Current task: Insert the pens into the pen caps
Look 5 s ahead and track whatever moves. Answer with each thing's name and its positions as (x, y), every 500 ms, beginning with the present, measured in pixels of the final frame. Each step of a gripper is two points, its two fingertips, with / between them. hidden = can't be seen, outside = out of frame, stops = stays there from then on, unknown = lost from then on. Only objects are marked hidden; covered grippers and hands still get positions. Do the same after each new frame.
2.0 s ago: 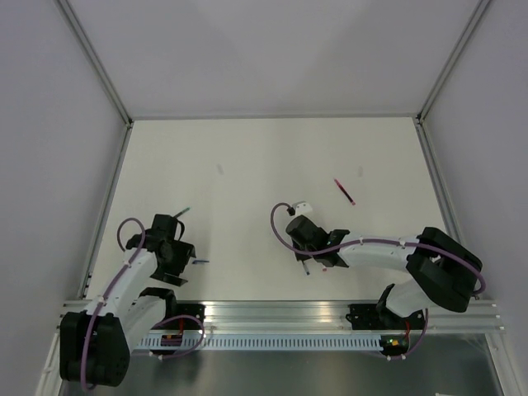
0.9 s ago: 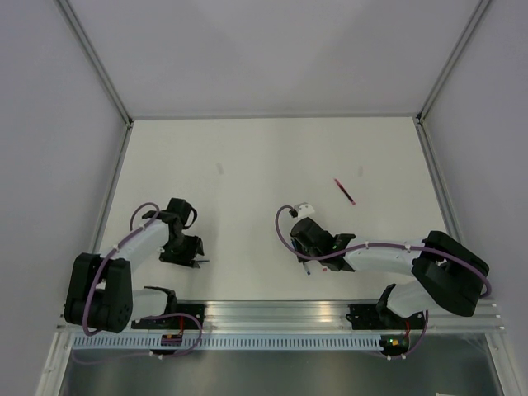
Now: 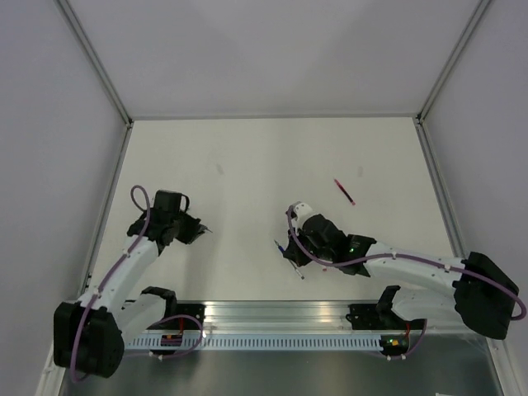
blue pen: (289, 259) (273, 245) (269, 237) (269, 234) (271, 233) stops
blue pen cap: (205, 228) (234, 187) (250, 200) (254, 201) (257, 203) (260, 207) (259, 202) (262, 200) (262, 201) (262, 204) (262, 207)
robot's left gripper: (204, 228)/(204, 228) (234, 185)/(234, 185) (251, 197)/(251, 197) (255, 199)/(255, 199) (259, 201)/(259, 201) (261, 205)/(261, 205) (260, 200)/(260, 200) (263, 198)/(263, 198) (263, 198)/(263, 198) (263, 203)/(263, 203) (264, 205)/(264, 205)
robot's right gripper: (286, 254)/(286, 254) (269, 240)/(269, 240) (264, 230)/(264, 230) (268, 228)/(268, 228) (269, 227)/(269, 227) stops

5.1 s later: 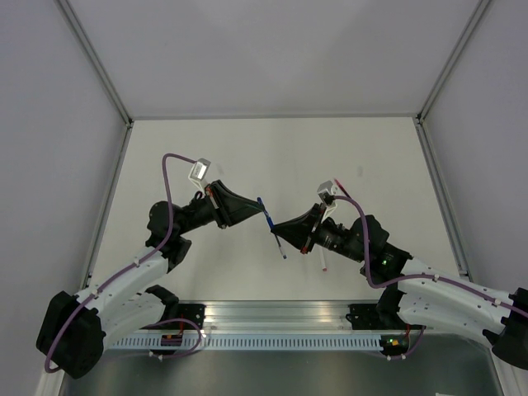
blue pen: (275, 234) (275, 235) (275, 235) (275, 235) (275, 235) (273, 234) (272, 234) (273, 228) (270, 219) (266, 216) (265, 215)
blue pen cap: (262, 207) (262, 204) (262, 204) (263, 204) (263, 205) (265, 210) (264, 211) (265, 206) (266, 195) (263, 192) (260, 191)
robot's left gripper: (264, 205)/(264, 205) (264, 202)/(264, 202) (264, 202)/(264, 202) (264, 202)/(264, 202) (265, 202)/(265, 202) (267, 209)/(267, 209) (266, 210)/(266, 213) (264, 214)/(263, 223) (268, 219)/(266, 228) (274, 225)/(273, 231) (275, 229)/(275, 229)
robot's right gripper: (272, 228)/(272, 228) (272, 229)/(272, 229) (272, 229)/(272, 229) (273, 229)/(273, 229) (273, 228)/(273, 228) (271, 227)/(271, 227) (269, 226)/(269, 226) (271, 222)/(271, 222) (269, 212)/(269, 212) (266, 208)/(266, 208) (264, 210)/(265, 208)

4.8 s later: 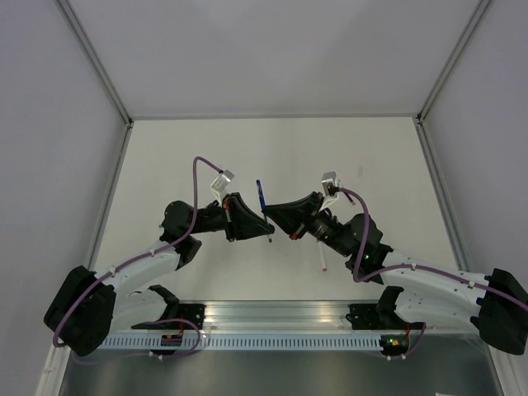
blue pen: (265, 215) (264, 217) (263, 219) (262, 219) (262, 219) (260, 222) (262, 225) (264, 226) (265, 225) (287, 239) (304, 253)
blue pen cap: (260, 190) (260, 193) (260, 196) (260, 197) (260, 197) (259, 201) (264, 204) (268, 206) (267, 205) (286, 221) (302, 235)
robot's left gripper: (274, 229)/(274, 229) (272, 229)/(272, 229) (269, 233)/(269, 233) (269, 233)/(269, 233) (269, 233)/(269, 233) (267, 235)/(267, 235) (266, 236)/(266, 236) (267, 236)/(267, 236) (268, 232)/(270, 235) (259, 220)/(271, 230) (244, 224)/(264, 228)
robot's right gripper: (264, 208)/(264, 208) (269, 219)/(278, 207) (259, 196)/(272, 184) (252, 194)/(263, 186) (253, 192)/(261, 186) (254, 194)/(254, 194) (259, 197)/(259, 197) (264, 200)/(264, 200) (268, 198)/(268, 198) (284, 191)/(284, 191) (301, 232)/(301, 232)

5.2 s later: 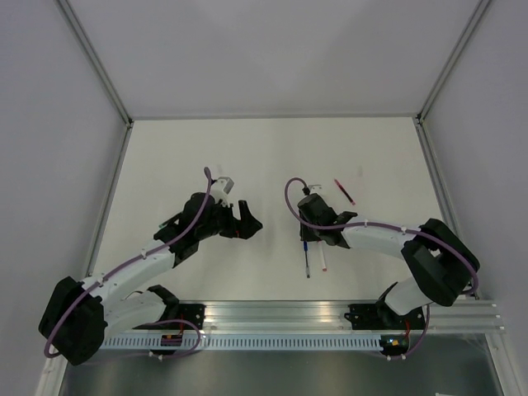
red and black pen: (345, 191) hidden (345, 191) (330, 189) (313, 187) (297, 185) (268, 210) (259, 216) (256, 214) (246, 207) (239, 203)
robot's left gripper: (240, 221)/(261, 224) (234, 218)/(256, 222) (227, 217)/(249, 221) (228, 218)/(249, 222) (230, 218)/(251, 222) (254, 222)/(267, 231) (268, 218)/(272, 232) (271, 227)/(271, 232) (270, 229)/(270, 229) (252, 213)/(252, 213) (250, 212)/(250, 212)
robot's right gripper: (302, 233)/(308, 232) (304, 175)/(316, 173) (351, 181)/(364, 180) (343, 192)/(356, 190) (343, 192)/(343, 192) (300, 185)/(300, 185) (261, 219)/(261, 219) (260, 213)/(260, 213) (262, 207)/(279, 199) (353, 116)/(378, 123) (358, 161)/(375, 163)

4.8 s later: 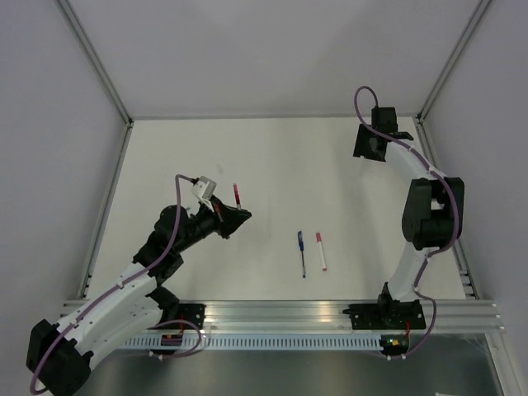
red and black pen: (238, 202) (240, 205) (240, 205) (240, 206) (242, 207) (249, 212) (253, 219) (249, 223) stops
clear pen cap: (361, 172) (361, 172) (361, 172) (361, 172) (359, 174) (321, 166) (273, 167) (252, 189) (246, 193) stops
robot's left gripper: (249, 212)/(249, 212) (250, 215)/(250, 215) (250, 216)/(250, 216) (250, 217)/(250, 217) (250, 218)/(250, 218) (260, 224)/(260, 224) (265, 231)/(265, 231) (261, 236)/(261, 236) stops
robot's right gripper: (359, 154)/(378, 158) (354, 162)/(369, 163) (357, 168)/(366, 169) (359, 169)/(367, 170) (362, 171)/(363, 171) (334, 166)/(335, 166) (263, 157)/(264, 156) (248, 189)/(249, 188) (246, 188)/(247, 187) stops

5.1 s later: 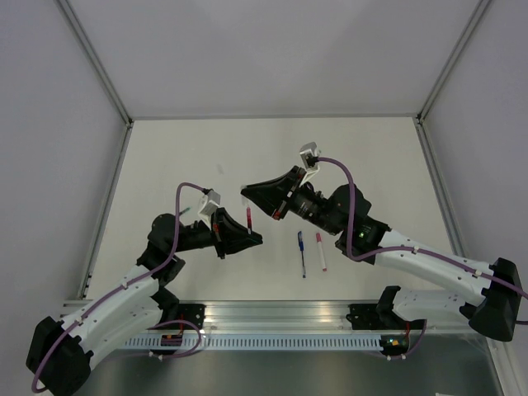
clear pen cap: (243, 196) (244, 196) (244, 201) (245, 205) (247, 209) (249, 211) (249, 211) (248, 210) (244, 199) (247, 203) hidden
robot's right gripper: (244, 189)/(245, 188) (244, 189)/(245, 188) (245, 191)/(246, 190) (243, 199)/(244, 198) (246, 204)/(247, 202) (249, 208)/(250, 207) (247, 213)/(247, 212) (249, 237)/(250, 236) (262, 257)/(267, 246) (242, 204)/(257, 185) (235, 206)/(245, 191)

